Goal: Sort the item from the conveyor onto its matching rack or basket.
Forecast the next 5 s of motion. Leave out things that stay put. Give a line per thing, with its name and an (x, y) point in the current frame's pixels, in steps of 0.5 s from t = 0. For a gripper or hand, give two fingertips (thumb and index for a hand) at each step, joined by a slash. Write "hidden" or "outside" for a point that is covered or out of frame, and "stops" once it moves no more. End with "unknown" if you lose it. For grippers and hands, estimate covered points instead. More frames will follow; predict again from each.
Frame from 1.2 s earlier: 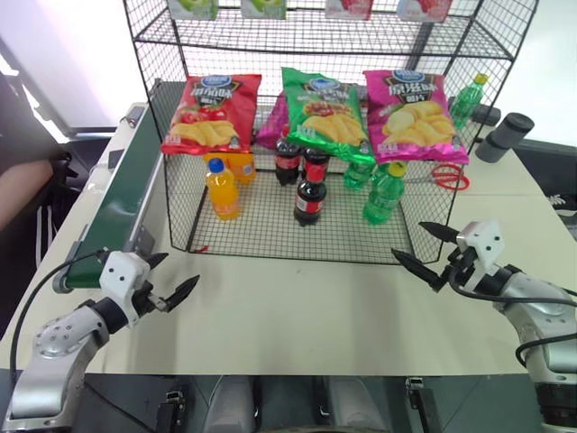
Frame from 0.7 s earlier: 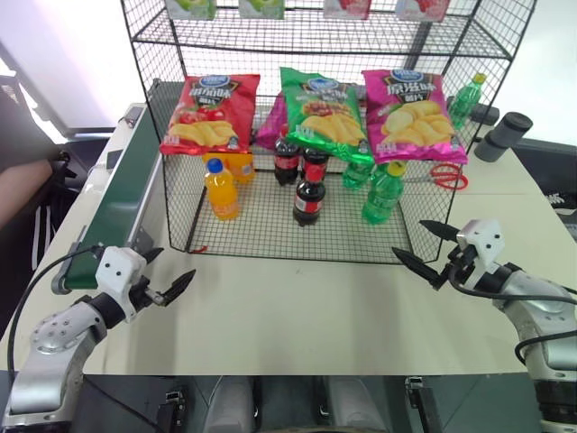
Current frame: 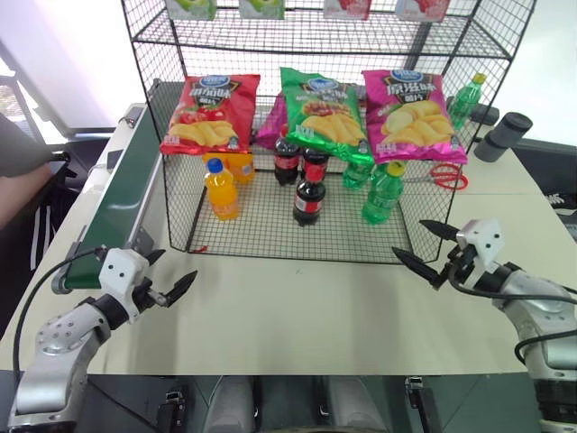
cola bottle with red cap: (309, 197) (309, 197) (309, 197) (226, 194) (132, 164) (102, 58) (153, 76) (142, 91) (129, 112) (114, 138) (100, 167)
left gripper: (166, 250)/(198, 270) (167, 251)/(200, 271) (169, 248)/(200, 268) (169, 247)/(201, 267) (169, 245)/(202, 265) (152, 236)/(188, 252) (74, 216)/(122, 219) (66, 227)/(116, 223) (75, 227)/(121, 222) stops
right gripper: (391, 247)/(418, 221) (387, 244)/(414, 219) (383, 242)/(410, 216) (382, 240)/(409, 215) (381, 238)/(408, 213) (377, 236)/(403, 209) (359, 236)/(384, 209) (318, 248)/(340, 217) (293, 266)/(313, 229) (284, 275)/(304, 237) (282, 277)/(303, 238)
human hand: outside outside (285, 170)/(309, 169) (201, 157)/(228, 153) (91, 121)/(119, 120) (80, 24)/(98, 24) (133, 32)/(146, 30) outside outside outside outside

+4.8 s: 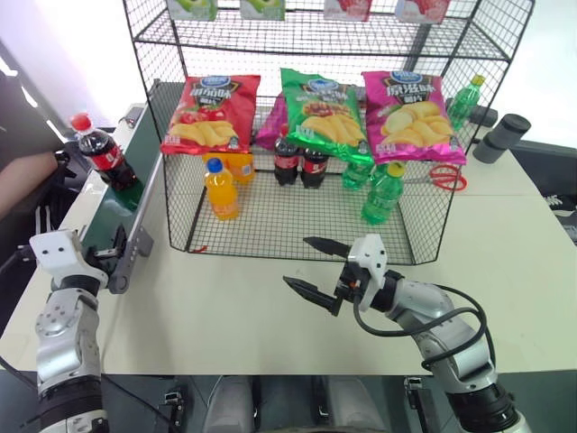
cola bottle with red cap: (105, 155) (95, 181) (86, 205) (131, 208) (282, 231) (300, 242) (314, 225) (317, 193) (311, 198) stops
left gripper: (77, 230)/(122, 225) (72, 229)/(118, 223) (67, 227)/(115, 222) (116, 215)/(162, 222) (268, 232)/(294, 265) (294, 238)/(308, 274) (266, 238)/(285, 272) (226, 232)/(255, 255) stops
right gripper: (282, 277)/(303, 239) (282, 277)/(302, 238) (281, 278)/(301, 239) (281, 273)/(301, 235) (279, 261)/(299, 226) (285, 258)/(311, 226) (298, 236)/(325, 212) (301, 196)/(330, 188) (294, 199)/(328, 191) (316, 215)/(349, 199) (352, 243)/(380, 216)

